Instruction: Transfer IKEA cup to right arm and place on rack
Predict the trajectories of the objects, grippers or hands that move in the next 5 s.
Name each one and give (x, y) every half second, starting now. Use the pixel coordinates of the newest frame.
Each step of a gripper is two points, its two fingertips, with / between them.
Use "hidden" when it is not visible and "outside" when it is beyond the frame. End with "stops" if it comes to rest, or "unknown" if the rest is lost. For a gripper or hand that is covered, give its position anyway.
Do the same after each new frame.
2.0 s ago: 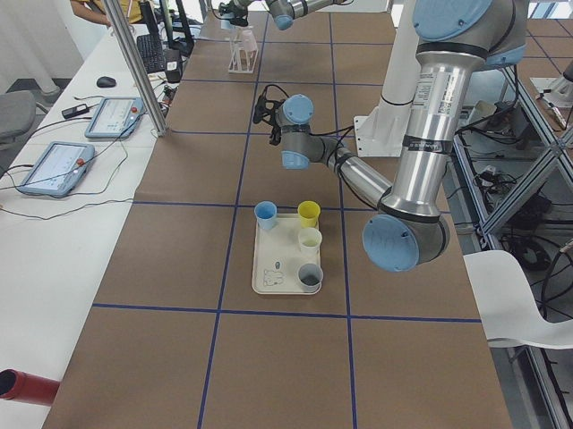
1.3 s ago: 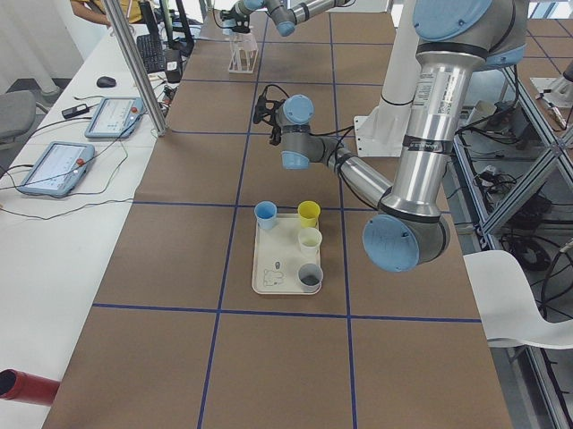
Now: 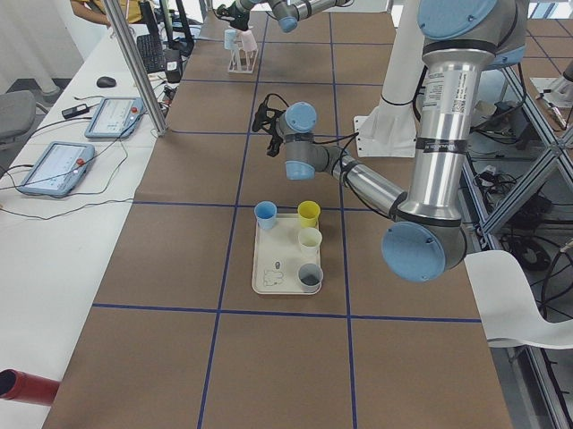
cream cup: (310, 241) (310, 241) (310, 241) (310, 241) (310, 241) (310, 241) (309, 240) (309, 239) (306, 234) (290, 196) hidden
robot's left gripper: (270, 149)/(279, 126) (254, 177)/(267, 157) (251, 203)/(264, 184) (256, 226)/(268, 206) (276, 247)/(290, 227) (293, 249)/(307, 230) (299, 251)/(310, 235) (303, 244)/(305, 242) (299, 241)/(300, 240) (285, 208)/(286, 207) (283, 145)/(283, 144)
robot's right gripper: (239, 25)/(223, 20) (248, 33)/(233, 23) (260, 49)/(246, 38) (269, 58)/(256, 49) (271, 60)/(257, 50) (271, 60)/(258, 51) (271, 60)/(258, 51) (271, 60)/(258, 51) (272, 61)/(259, 52) (276, 68)/(262, 59) (285, 77)/(270, 71)

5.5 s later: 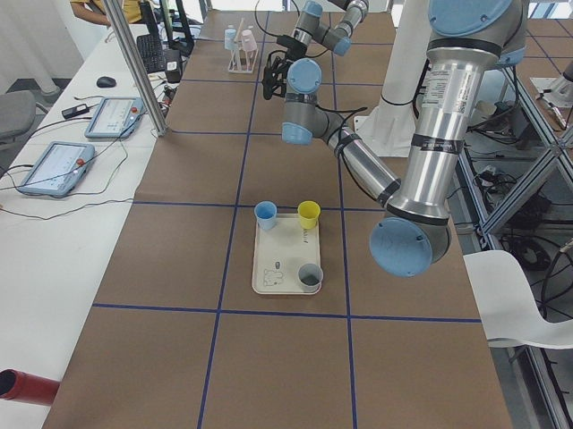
robot's left gripper: (294, 93)/(294, 93) (300, 85)/(300, 85) (298, 89)/(298, 89) (296, 92)/(296, 92) (295, 95)/(295, 95) (295, 96)/(295, 95) (295, 96)/(295, 95) (296, 96)/(296, 95) (296, 97)/(296, 92) (290, 105)/(291, 84) (275, 129)/(279, 105)
robot's right gripper: (293, 90)/(277, 84) (304, 98)/(286, 91) (310, 97)/(291, 91) (312, 97)/(293, 91) (312, 95)/(292, 89) (311, 94)/(292, 89) (311, 92)/(292, 87) (308, 92)/(293, 87) (304, 90)/(290, 85) (301, 89)/(287, 84) (289, 82)/(276, 75)

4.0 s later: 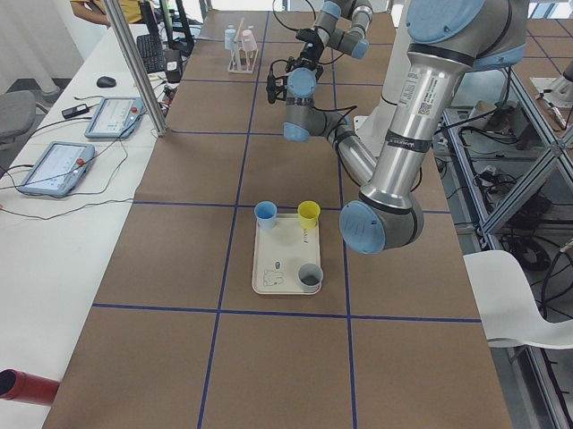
cream cup: hidden hidden hidden (263, 62) (254, 44) (252, 38) (250, 32) (248, 29) (246, 33) (247, 36) (247, 40)
robot's left gripper: (296, 96)/(296, 93) (291, 104)/(292, 84) (276, 127)/(281, 102) (262, 155)/(271, 132) stops
robot's right gripper: (305, 90)/(290, 85) (302, 89)/(288, 84) (290, 83)/(278, 76) (274, 68)/(263, 59) (266, 47)/(255, 37) (265, 20)/(253, 13) (265, 16)/(252, 12) (260, 23)/(248, 19) (260, 25)/(248, 22) (259, 27)/(247, 24) (257, 28)/(245, 25)

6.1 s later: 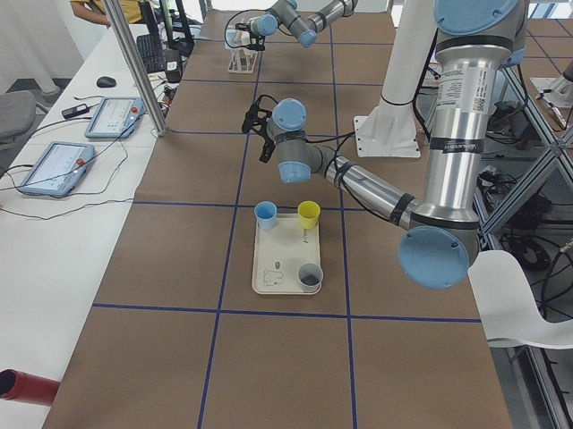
robot's left gripper: (265, 155)/(275, 133) (267, 161)/(277, 138) (265, 188)/(276, 167) (253, 210)/(263, 189) (252, 217)/(262, 197) (253, 222)/(262, 203) (257, 219)/(262, 210) (258, 221)/(262, 214) (260, 218)/(260, 218) (260, 208)/(260, 207) (262, 170)/(262, 170)
robot's right gripper: (257, 31)/(243, 29) (256, 31)/(239, 29) (258, 36)/(242, 29) (267, 46)/(251, 34) (271, 55)/(257, 42) (272, 57)/(259, 44) (273, 58)/(260, 45) (273, 58)/(260, 45) (273, 59)/(260, 46) (272, 61)/(259, 48) (275, 78)/(262, 66)

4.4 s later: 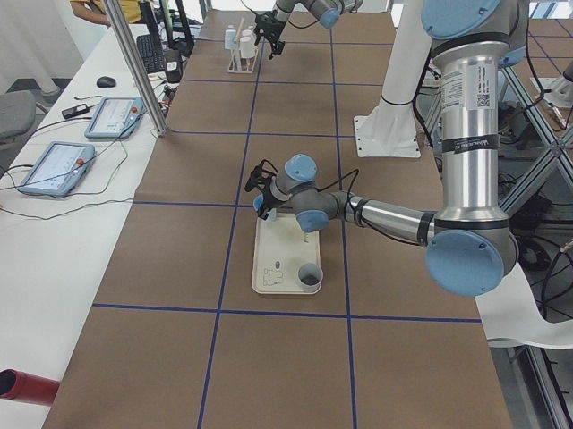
robot's left gripper: (261, 212)/(261, 212) (260, 183)/(260, 183) (271, 130)/(271, 130) (286, 98)/(286, 98) (297, 92)/(297, 91) (299, 91)/(299, 91) (299, 93)/(299, 92) (298, 96)/(298, 95) (297, 97)/(297, 97) (298, 99)/(298, 93) (292, 109)/(294, 86)
robot's right gripper: (272, 60)/(259, 47) (273, 72)/(260, 60) (285, 93)/(270, 84) (305, 100)/(287, 95) (313, 96)/(293, 92) (316, 94)/(296, 91) (317, 94)/(297, 91) (316, 93)/(296, 90) (316, 93)/(297, 90) (312, 94)/(297, 91) (310, 93)/(296, 90)

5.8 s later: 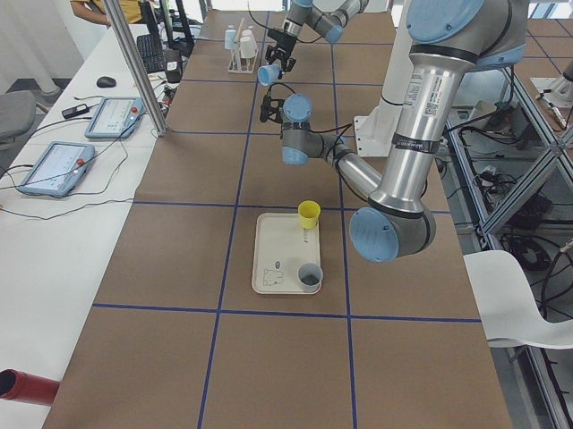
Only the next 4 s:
blue cup: (269, 74) (251, 44) (236, 21) (227, 12) (226, 16) (226, 26) (227, 34) (227, 42) (227, 46)
robot's right gripper: (281, 79)/(271, 73) (264, 49)/(253, 42) (246, 20)/(234, 12) (237, 8)/(225, 3) (237, 13)/(225, 10) (237, 23)/(225, 21) (239, 26)/(227, 24) stops

